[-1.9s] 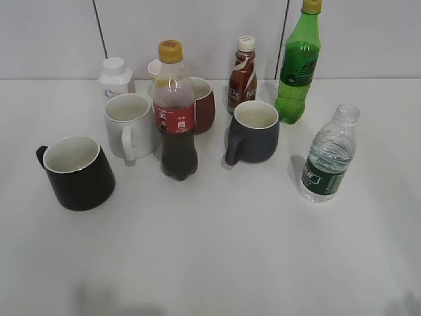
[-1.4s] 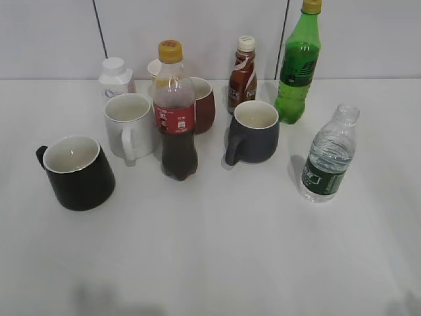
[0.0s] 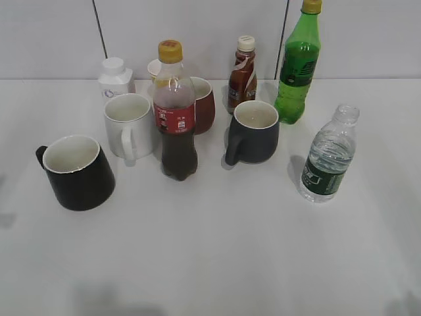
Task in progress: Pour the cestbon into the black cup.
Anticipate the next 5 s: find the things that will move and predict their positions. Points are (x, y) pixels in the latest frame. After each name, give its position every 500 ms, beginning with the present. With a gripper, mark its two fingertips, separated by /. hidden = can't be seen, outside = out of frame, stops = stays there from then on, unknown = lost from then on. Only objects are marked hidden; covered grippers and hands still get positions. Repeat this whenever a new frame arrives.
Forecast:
black cup: (78, 173) (78, 173) (78, 173) (78, 173) (78, 173) (78, 173) (79, 172) (85, 171) (90, 170) (94, 170) (80, 162)
robot's left gripper: outside outside outside (6, 159)/(18, 170) (12, 148)/(28, 163) (24, 142)/(40, 158) (33, 145)/(48, 160) (44, 143)/(59, 157) (62, 140)/(75, 153) (78, 144)/(79, 146) (55, 135)/(56, 136)

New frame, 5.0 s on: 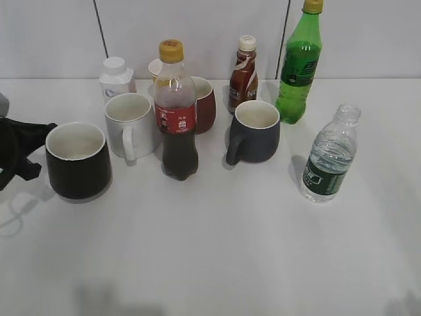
black cup: (78, 161) (51, 144) (47, 149) (47, 144) (51, 145) (70, 151) (106, 169) (154, 200) (176, 220) (178, 216) (179, 214)
clear Cestbon water bottle: (329, 155) (329, 155) (329, 155) (329, 155) (326, 154) (314, 150) (292, 140) (258, 131) (237, 135) (230, 126) (225, 120)
robot's left gripper: (52, 133)/(54, 134) (14, 123)/(16, 124) (9, 128)/(12, 129) (9, 120)/(11, 121) (9, 119)/(11, 120) (15, 119)/(17, 120) (80, 142)/(82, 144) (129, 167)/(131, 169) (149, 182)/(151, 184) (151, 177)/(153, 179) (151, 177)/(153, 178)
robot's right gripper: outside outside outside (351, 164)/(391, 148) (320, 167)/(357, 159) (297, 158)/(324, 152) (285, 153)/(310, 133) (233, 144)/(247, 110) (239, 146)/(242, 111) (238, 134)/(237, 100) (234, 127)/(231, 94)

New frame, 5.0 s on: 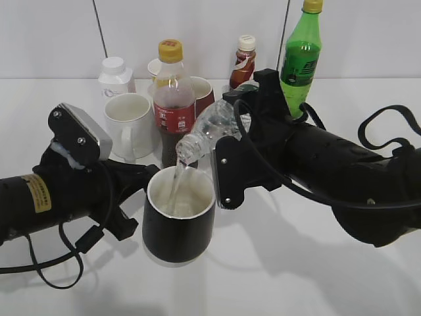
black cup: (179, 214) (179, 214) (178, 207) (121, 175) (62, 143) (45, 131) (68, 139) stops
clear Cestbon water bottle: (225, 120) (225, 120) (230, 132) (294, 111) (338, 105) (340, 110) (335, 111) (322, 126) stops
robot's left gripper: (151, 177)/(153, 178) (151, 177)/(153, 178) (149, 172)/(151, 174) (100, 147)/(102, 148) outside (9, 118)/(12, 118) (37, 123)/(39, 124) (36, 124)/(42, 126) (30, 118)/(46, 122) (18, 105)/(37, 110) outside
robot's right gripper: (234, 127)/(231, 94) (234, 127)/(230, 93) (228, 145)/(234, 110) (261, 103)/(294, 84) (340, 103)/(376, 96) (323, 124)/(355, 116) (320, 122)/(350, 116) (307, 136)/(335, 130) (305, 137)/(336, 131) (310, 118)/(344, 111) (350, 50)/(394, 42)

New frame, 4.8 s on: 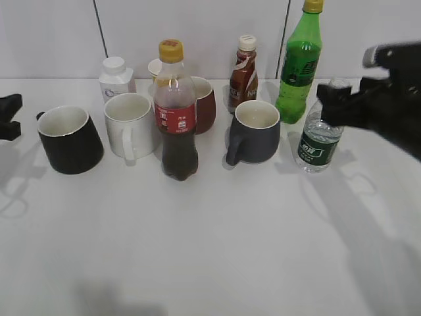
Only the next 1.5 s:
robot's left gripper: (2, 92)/(23, 98) outside outside outside
robot's right gripper: (324, 88)/(363, 81) (391, 35)/outside outside outside

